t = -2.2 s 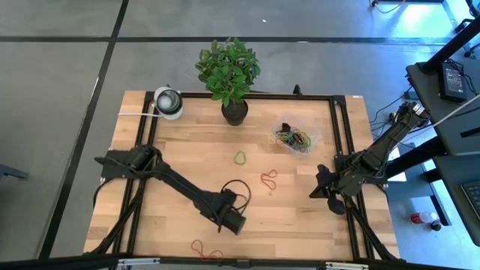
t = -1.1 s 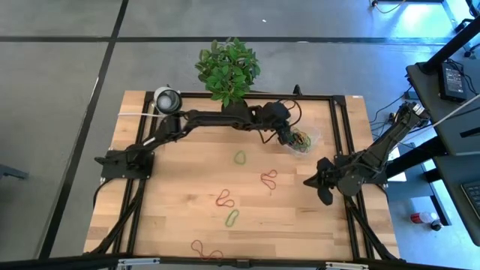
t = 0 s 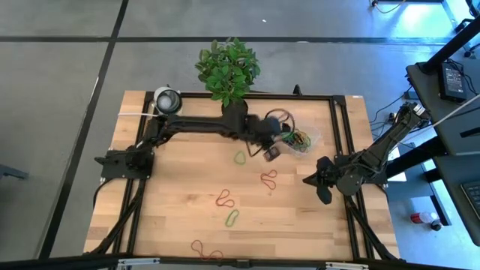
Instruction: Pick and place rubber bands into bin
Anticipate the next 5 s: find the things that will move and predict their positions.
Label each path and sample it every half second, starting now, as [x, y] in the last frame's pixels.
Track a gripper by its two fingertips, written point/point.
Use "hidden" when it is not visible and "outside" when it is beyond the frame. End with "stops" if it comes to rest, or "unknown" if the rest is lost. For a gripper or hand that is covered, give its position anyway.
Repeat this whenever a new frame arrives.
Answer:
robot's left gripper: [272, 139]/[273, 141] [254, 195]/[254, 195] [228, 190]/[228, 190] [209, 178]/[209, 178] stops
robot's right gripper: [303, 182]/[303, 182] [299, 180]/[299, 180] [271, 169]/[271, 169] [239, 166]/[241, 162] [238, 163]/[241, 158] [248, 163]/[248, 163] [254, 155]/[255, 154] [263, 174]/[265, 169] [271, 179]/[271, 178] [269, 163]/[269, 163] [307, 134]/[307, 134]

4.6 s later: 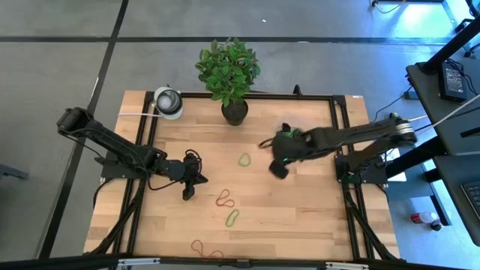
red rubber band: [205, 251] [205, 251] [205, 251] [205, 251] [205, 251] [205, 251] [205, 251] hidden hidden [284, 140] [295, 130]
robot's left gripper: [208, 181]/[208, 181] [209, 180]/[209, 180] [211, 174]/[211, 174] [209, 178]/[209, 179] [209, 209]/[209, 213] [194, 237]/[195, 245] [192, 237]/[192, 240] [202, 218]/[202, 218] [244, 174]/[244, 174] [286, 128]/[286, 128] [296, 116]/[296, 116]
robot's right gripper: [276, 156]/[276, 156] [309, 133]/[309, 133] [306, 140]/[308, 139] [300, 140]/[304, 137] [307, 155]/[307, 154] [310, 164]/[310, 163] [312, 168]/[312, 167] [313, 170]/[313, 169] [313, 170]/[313, 170] [313, 173]/[313, 173] [307, 169]/[308, 168]

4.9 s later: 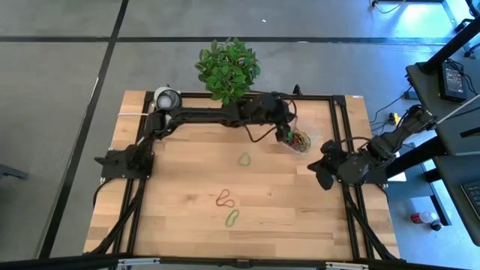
light green rubber band: [233, 218] [233, 218] [233, 218] [233, 218] [233, 218] [233, 218] [233, 218] [233, 218] [268, 193] [290, 150] [299, 135]
robot's left gripper: [295, 116]/[295, 116] [290, 126]/[291, 129] [286, 124]/[289, 130] [277, 156]/[277, 157] [247, 180]/[247, 181] [216, 186]/[216, 186] [206, 192]/[206, 192] [206, 192]/[206, 192] [211, 181]/[211, 181] [220, 165]/[220, 165] [246, 167]/[246, 167]
robot's right gripper: [308, 168]/[308, 167] [304, 166]/[305, 166] [304, 164]/[304, 163] [304, 164]/[304, 163] [285, 178]/[285, 177] [253, 203]/[253, 200] [235, 214]/[235, 206] [244, 212]/[244, 212] [270, 191]/[270, 191] [299, 142]/[299, 142] [305, 131]/[306, 130]

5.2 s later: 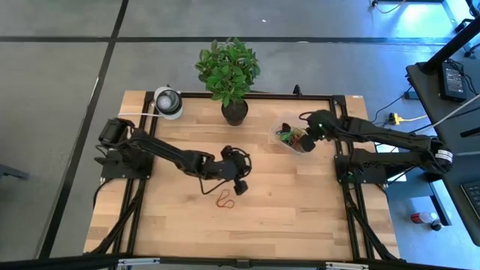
robot's left gripper: [251, 168]/[251, 168] [252, 166]/[252, 166] [251, 163]/[251, 163] [245, 158]/[246, 163] [243, 161]/[243, 166] [243, 166]/[242, 166] [244, 162]/[243, 167] [258, 167]/[258, 168] [290, 121]/[290, 121] [292, 135]/[293, 136] [292, 129]/[295, 136]
robot's right gripper: [305, 131]/[306, 130] [303, 132]/[308, 128] [296, 137]/[301, 130] [296, 143]/[298, 138] [296, 150]/[298, 148] [314, 168]/[314, 168] [318, 165]/[318, 165] stops

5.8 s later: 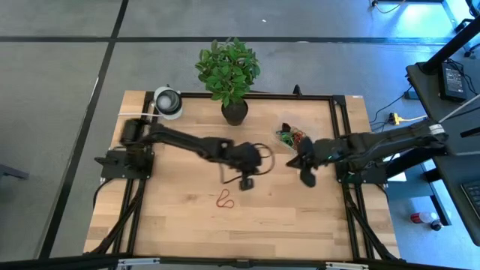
red rubber band: [224, 199] [224, 199] [224, 199] [224, 199] hidden hidden hidden [293, 130] hidden hidden hidden
robot's left gripper: [260, 171]/[260, 171] [224, 173]/[224, 173] [211, 173]/[211, 173] [210, 167]/[210, 167] [207, 156]/[207, 156] [197, 153]/[197, 153] [190, 154]/[190, 154] stops
robot's right gripper: [288, 165]/[288, 165] [255, 189]/[255, 189] [225, 195]/[226, 189] [229, 191]/[229, 190] [241, 182]/[241, 182] [269, 157]/[269, 157] [291, 134]/[291, 134] [294, 122]/[294, 122] [298, 127]/[298, 127] [294, 129]/[294, 128] [280, 139]/[280, 139]

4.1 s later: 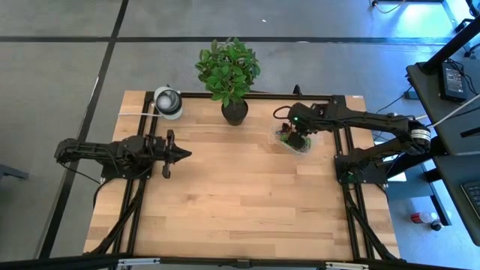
robot's right gripper: [298, 127]/[298, 127] [291, 130]/[292, 130] [279, 144]/[279, 144] [287, 157]/[287, 157] [298, 155]/[298, 155] [302, 165]/[302, 165] stops

